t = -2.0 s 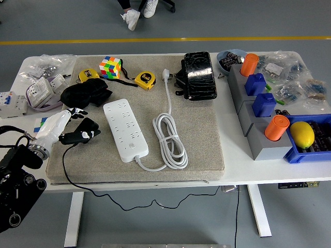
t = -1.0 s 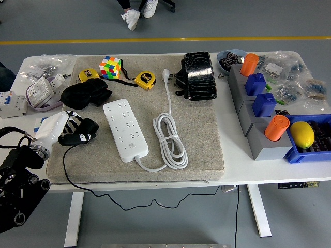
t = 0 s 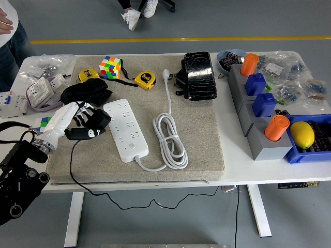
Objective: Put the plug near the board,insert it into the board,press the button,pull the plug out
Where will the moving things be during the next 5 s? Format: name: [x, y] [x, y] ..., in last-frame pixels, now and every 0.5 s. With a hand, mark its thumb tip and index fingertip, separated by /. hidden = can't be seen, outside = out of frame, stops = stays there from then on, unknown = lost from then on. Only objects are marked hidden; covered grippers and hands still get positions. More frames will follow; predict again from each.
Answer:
black power adapter plug: [98, 121] [103, 123] [105, 126] [106, 127] [105, 129] [105, 130] [105, 129] [105, 129] [105, 128] [108, 126] [110, 126]
white and black robot hand: [105, 131]/[96, 113] [109, 133]/[103, 115] [110, 136]/[105, 117] [110, 137]/[106, 118] [109, 139]/[105, 118] [110, 140]/[107, 116] [111, 137]/[108, 112] [111, 141]/[105, 113] [117, 146]/[106, 118] [123, 146]/[112, 117] [127, 145]/[118, 117]
human hand: [6, 14]/[12, 23] [46, 22]/[55, 32] [92, 50]/[102, 61] [112, 85]/[123, 97] [113, 89]/[123, 101] stops

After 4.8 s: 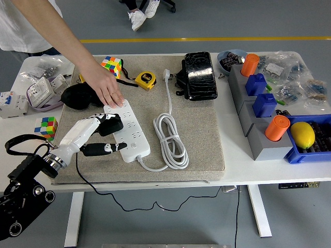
white and black robot hand: [127, 145]/[116, 116] [128, 146]/[121, 119] [129, 145]/[123, 120] [145, 139]/[141, 112] [151, 165]/[149, 143] [134, 169]/[141, 144] [127, 172]/[137, 145] [125, 173]/[135, 146] [132, 153]/[140, 129] [141, 132]/[142, 113] [143, 123]/[138, 110]
human hand: [114, 89]/[124, 101] [114, 89]/[124, 101] [114, 89]/[124, 101] [114, 89]/[124, 101] [114, 89]/[124, 101] [114, 89]/[124, 101] [114, 89]/[124, 101] [115, 89]/[124, 102] [115, 89]/[124, 102] [114, 89]/[124, 101] [75, 73]/[81, 84]

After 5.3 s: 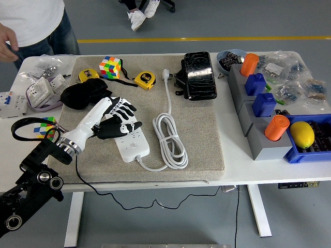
white and black robot hand: [142, 123]/[136, 110] [142, 126]/[137, 112] [133, 160]/[132, 131] [124, 167]/[131, 141] [126, 172]/[134, 145] [125, 172]/[134, 146] [133, 138]/[138, 115] [136, 130]/[132, 113] [131, 136]/[128, 109] [122, 136]/[117, 111] [121, 136]/[115, 117]
human hand: [17, 50]/[18, 58] [80, 19]/[76, 24] outside outside outside outside outside outside outside outside outside

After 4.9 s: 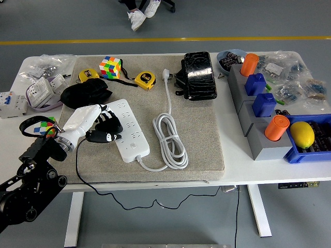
black power adapter plug: [109, 128] [111, 128] [109, 123] [101, 120] [90, 128] [88, 130] [87, 134] stops
white and black robot hand: [121, 136]/[114, 117] [122, 134]/[117, 116] [120, 129]/[115, 111] [112, 126]/[107, 109] [101, 134]/[95, 117] [99, 135]/[94, 119] [101, 128]/[90, 105] [97, 115]/[83, 91] [89, 105]/[74, 86] [85, 102]/[74, 85] [85, 102]/[74, 85]

